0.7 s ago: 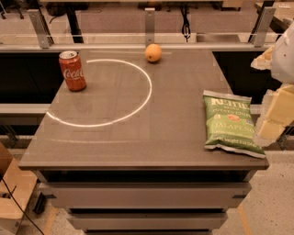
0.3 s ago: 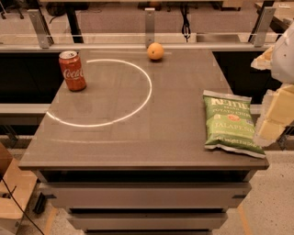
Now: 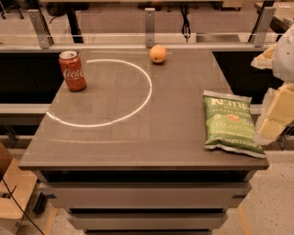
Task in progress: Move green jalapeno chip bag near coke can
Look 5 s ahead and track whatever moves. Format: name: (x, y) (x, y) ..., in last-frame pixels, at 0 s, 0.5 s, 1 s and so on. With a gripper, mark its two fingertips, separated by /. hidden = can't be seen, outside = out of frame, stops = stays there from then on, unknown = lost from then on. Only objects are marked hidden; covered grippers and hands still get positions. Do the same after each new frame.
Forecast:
green jalapeno chip bag: (231, 123) (231, 123) (231, 123) (231, 123) (231, 121) (230, 118) (229, 115) stops
robot gripper: (258, 142)/(252, 63) (254, 146)/(249, 73) (244, 148)/(243, 81) (237, 151)/(237, 91) (235, 144)/(234, 98) (234, 132)/(233, 104) (234, 120)/(232, 110) (230, 117)/(229, 111) (231, 115)/(229, 110) (233, 117)/(231, 104) (236, 129)/(235, 91)

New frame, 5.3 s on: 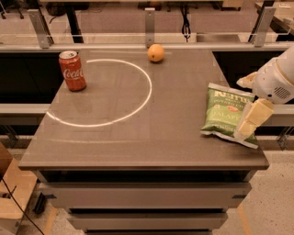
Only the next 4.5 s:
green jalapeno chip bag: (229, 115) (229, 115) (230, 115) (228, 115) (220, 112) (208, 103) (198, 98) (176, 89) (141, 76) (119, 77)
robot gripper: (237, 137)/(237, 83) (233, 145)/(232, 92) (228, 145)/(229, 100) (226, 132)/(226, 102) (224, 117)/(221, 103) (217, 100)/(212, 90) (207, 95)/(202, 86) (186, 87)/(181, 77) (152, 73)/(147, 63) (130, 74)/(125, 65)

